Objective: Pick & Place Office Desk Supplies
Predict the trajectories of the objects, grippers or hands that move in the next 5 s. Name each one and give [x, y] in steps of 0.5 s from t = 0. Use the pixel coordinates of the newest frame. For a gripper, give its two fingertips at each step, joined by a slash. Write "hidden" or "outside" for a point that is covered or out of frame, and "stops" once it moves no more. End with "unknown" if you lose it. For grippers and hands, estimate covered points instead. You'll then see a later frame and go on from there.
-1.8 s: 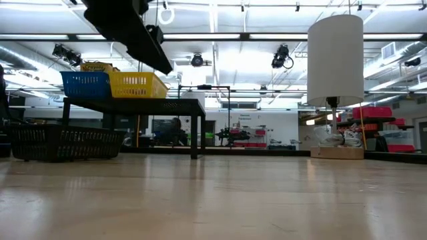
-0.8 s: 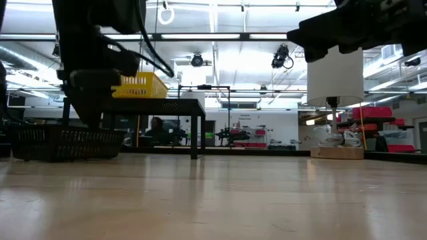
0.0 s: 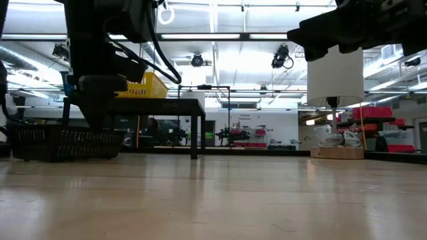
black plastic basket: [65, 142] [89, 143] [113, 143] [132, 144] [132, 144] [132, 144] [133, 144] [135, 142] [148, 130] [157, 120] [140, 128]
robot's left gripper: [96, 130]/[98, 132] [120, 132]/[120, 132] [150, 118]/[150, 118] [115, 96]/[107, 95] [90, 104]/[71, 107] [86, 109]/[61, 111] [98, 127]/[54, 137] [105, 128]/[93, 133] [122, 111]/[122, 112] [142, 83]/[141, 84] [112, 138]/[112, 138]
robot's right gripper: [299, 26]/[287, 35] [299, 26]/[287, 35] [299, 27]/[287, 34] [297, 31]/[285, 37] [295, 37]/[284, 43] stops

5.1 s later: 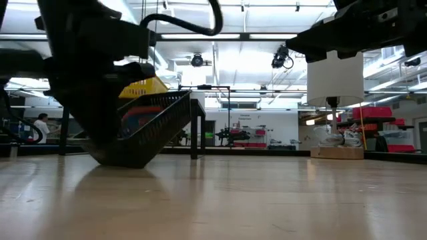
black plastic basket: [135, 130] [117, 145] [122, 142] [143, 128] [157, 99] [178, 74] [187, 75] [185, 86] [184, 88] stops
robot's left gripper: [107, 145]/[107, 145] [100, 145]/[79, 150] [108, 145]/[90, 150] [127, 134]/[127, 134] [148, 112]/[147, 113] [166, 79]/[166, 79] [180, 75]/[179, 75] [178, 86]/[178, 86] [177, 90]/[176, 90] [178, 89]/[174, 91] [180, 54]/[178, 55]
robot's right gripper: [296, 38]/[285, 44] [296, 37]/[285, 43] [296, 37]/[285, 43] [296, 37]/[285, 43] [296, 37]/[285, 43] [296, 38]/[285, 44] [296, 38]/[285, 44] [296, 38]/[285, 43] [296, 38]/[285, 43] [296, 38]/[285, 43] [294, 28]/[283, 35]

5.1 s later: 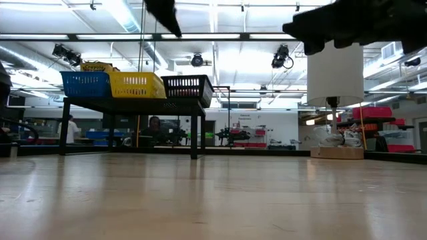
robot's left gripper: [181, 41]/[180, 40] outside outside outside outside [80, 40]/[38, 22] [119, 56]/[97, 45] [127, 64]/[111, 54] [128, 74]/[113, 65] [123, 45]/[104, 34] [119, 46]/[102, 34]
robot's right gripper: [293, 21]/[283, 29] outside outside outside outside outside outside/[381, 6] [355, 55]/[341, 61] [344, 68]/[334, 73] [340, 70]/[332, 77] [340, 71]/[332, 77]

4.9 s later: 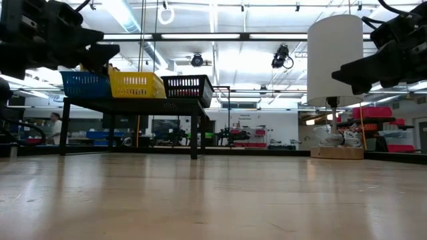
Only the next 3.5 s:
robot's left gripper: [120, 49]/[104, 37] [114, 43]/[99, 32] [101, 34]/[79, 20] [103, 38]/[83, 21] stops

